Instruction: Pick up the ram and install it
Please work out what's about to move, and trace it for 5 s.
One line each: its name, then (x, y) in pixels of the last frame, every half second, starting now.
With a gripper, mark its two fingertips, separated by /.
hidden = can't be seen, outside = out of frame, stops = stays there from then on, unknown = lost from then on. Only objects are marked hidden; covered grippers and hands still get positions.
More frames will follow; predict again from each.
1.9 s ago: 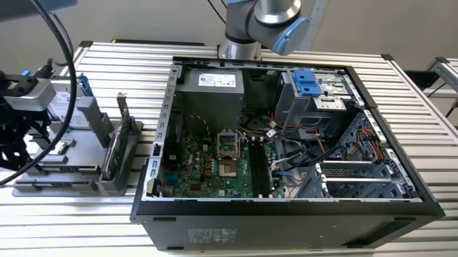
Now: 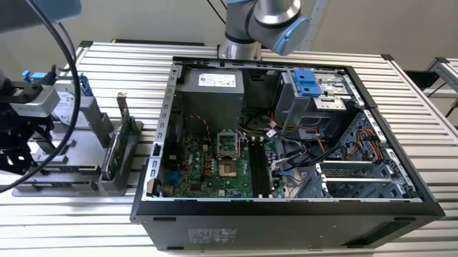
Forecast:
gripper: (32, 183)/(54, 143) (33, 184)/(55, 144) (34, 185)/(56, 145) (35, 185)/(56, 146) (35, 186)/(57, 146) (36, 186)/(57, 147) (36, 186)/(57, 147) (37, 187)/(58, 148) (38, 188)/(59, 149) stops

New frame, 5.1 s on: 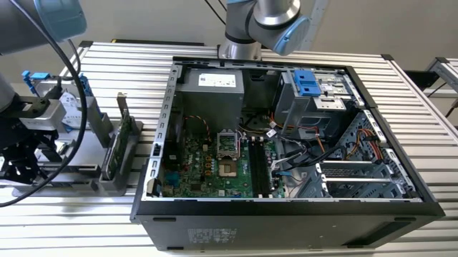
gripper: (38, 191)/(59, 152) (39, 192)/(59, 153) (39, 193)/(59, 154) (39, 193)/(59, 154) (39, 193)/(59, 154) (38, 195)/(59, 155) (37, 199)/(57, 158) (38, 200)/(58, 160) (40, 201)/(59, 161) stops

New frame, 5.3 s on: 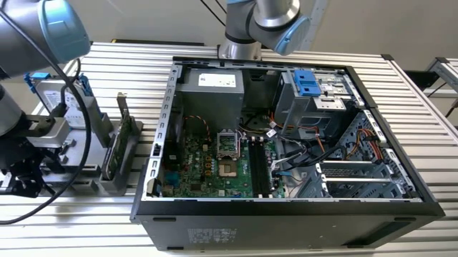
gripper: (43, 204)/(62, 164) (44, 204)/(63, 164) (45, 204)/(64, 164) (58, 186)/(58, 186) stops

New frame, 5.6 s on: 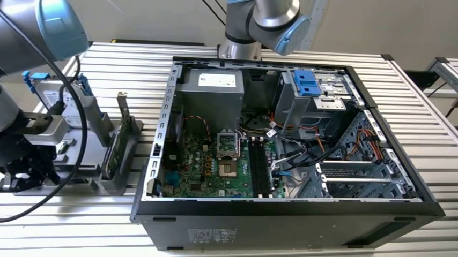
RAM stick: (52, 181) (50, 179) (48, 178) (46, 176) (44, 175) (42, 173) (40, 171) (38, 168) (36, 166) (34, 164) (32, 162)
gripper: (55, 184)/(55, 184) (53, 183)/(53, 183) (51, 181)/(51, 181) (49, 179)/(49, 179) (47, 177)/(47, 177) (45, 176)/(45, 176) (43, 174)/(43, 174) (41, 172)/(41, 172) (39, 169)/(39, 169) (36, 167)/(36, 167) (34, 165)/(34, 165)

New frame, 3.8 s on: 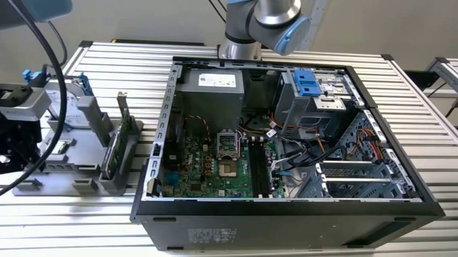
RAM stick: (37, 167) (34, 165) (32, 163) (30, 160) (28, 158) (26, 155) (24, 153) (22, 150) (20, 147) (17, 145) (15, 142)
gripper: (40, 170)/(40, 170) (37, 168)/(37, 168) (35, 166)/(35, 166) (32, 163)/(32, 163) (30, 161)/(30, 161) (27, 158)/(27, 158) (24, 156)/(24, 156) (22, 153)/(22, 153) (19, 151)/(19, 151) (16, 148)/(16, 148) (13, 145)/(13, 145)

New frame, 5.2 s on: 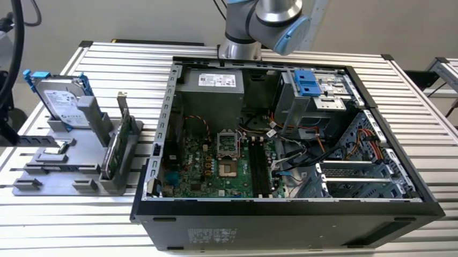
RAM stick: (14, 141) (13, 140) (12, 139) (11, 139) (10, 137) (9, 136) (7, 134) (6, 132) (4, 130) (3, 128) (1, 126)
gripper: (12, 144)/(12, 144) (10, 142)/(10, 142) (9, 142)/(9, 142) (9, 142)/(9, 142) (8, 141)/(8, 141) (6, 139)/(6, 139) (4, 137)/(4, 137) (2, 135)/(2, 135) outside outside outside

